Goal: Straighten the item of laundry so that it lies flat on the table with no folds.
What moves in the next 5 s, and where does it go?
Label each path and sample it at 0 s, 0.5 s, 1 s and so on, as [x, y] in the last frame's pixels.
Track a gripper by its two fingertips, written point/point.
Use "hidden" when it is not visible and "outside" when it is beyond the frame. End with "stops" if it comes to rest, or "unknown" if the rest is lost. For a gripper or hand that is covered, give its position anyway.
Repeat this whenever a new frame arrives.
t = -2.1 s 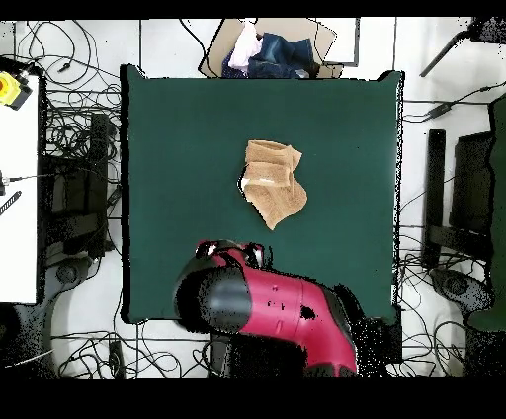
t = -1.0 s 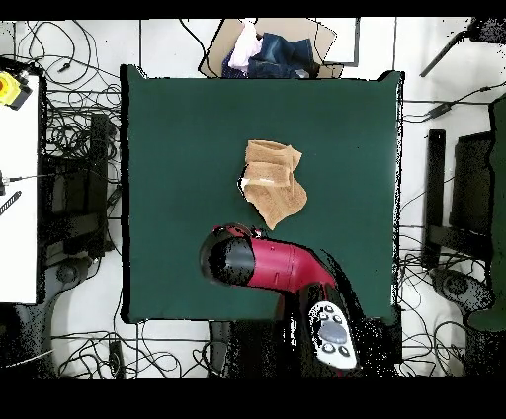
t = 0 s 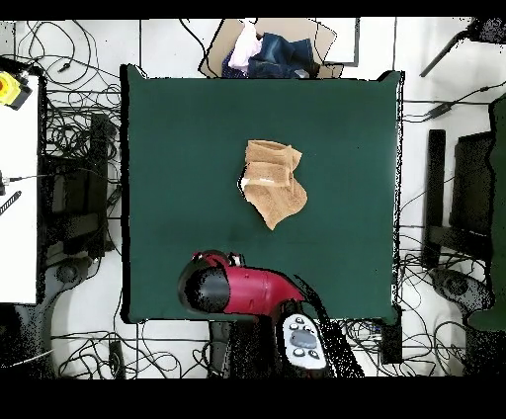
gripper: [214, 255]/[229, 255] [201, 268]/[216, 268] [210, 260]/[224, 260] [219, 243]/[233, 244] [222, 226]/[237, 227] [226, 205]/[241, 206] [232, 174]/[247, 174] [233, 163]/[249, 164] [227, 158]/[242, 158] [208, 171]/[224, 170] [205, 196]/[221, 195]

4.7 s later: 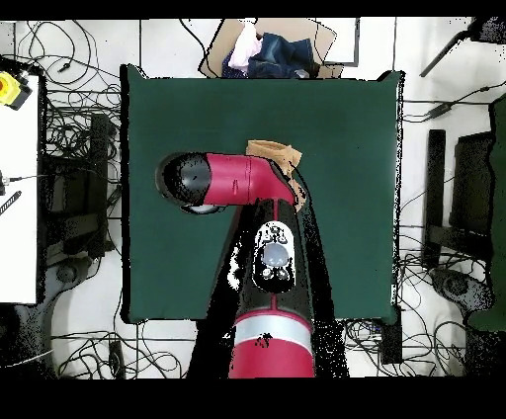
gripper: [206, 187]/[221, 185] [205, 195]/[222, 194] [224, 192]/[241, 192] [249, 190]/[265, 191] [252, 191]/[268, 192] [251, 197]/[266, 199] [256, 203]/[271, 205] [264, 210]/[278, 213] [262, 211]/[277, 214] [254, 204]/[269, 206] [251, 200]/[267, 201]

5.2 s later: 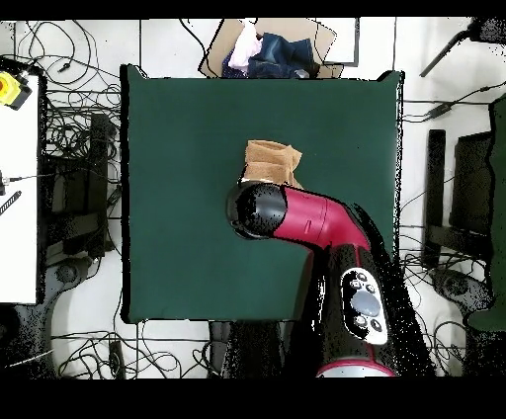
gripper: [251, 203]/[267, 205] [254, 211]/[269, 213] [253, 224]/[268, 226] [255, 219]/[271, 222] [267, 205]/[283, 208] [272, 199]/[288, 202] [275, 198]/[290, 200] [276, 198]/[292, 201] [278, 196]/[295, 199] [276, 203]/[292, 206] [271, 215]/[288, 218]

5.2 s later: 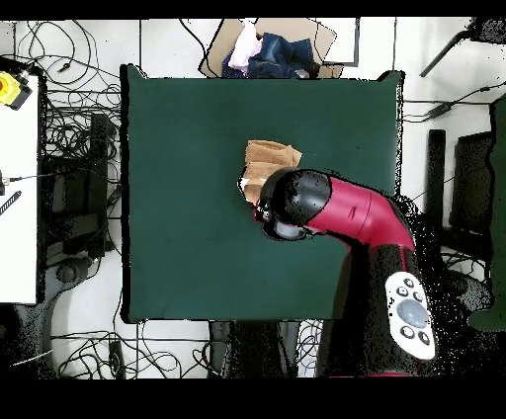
gripper: [271, 219]/[287, 222] [269, 234]/[284, 237] [270, 226]/[286, 229] [275, 205]/[290, 208] [279, 181]/[294, 184] [284, 166]/[300, 168] [281, 162]/[296, 164] [274, 152]/[289, 154] [272, 154]/[287, 156] [273, 152]/[288, 153] [277, 147]/[292, 149]

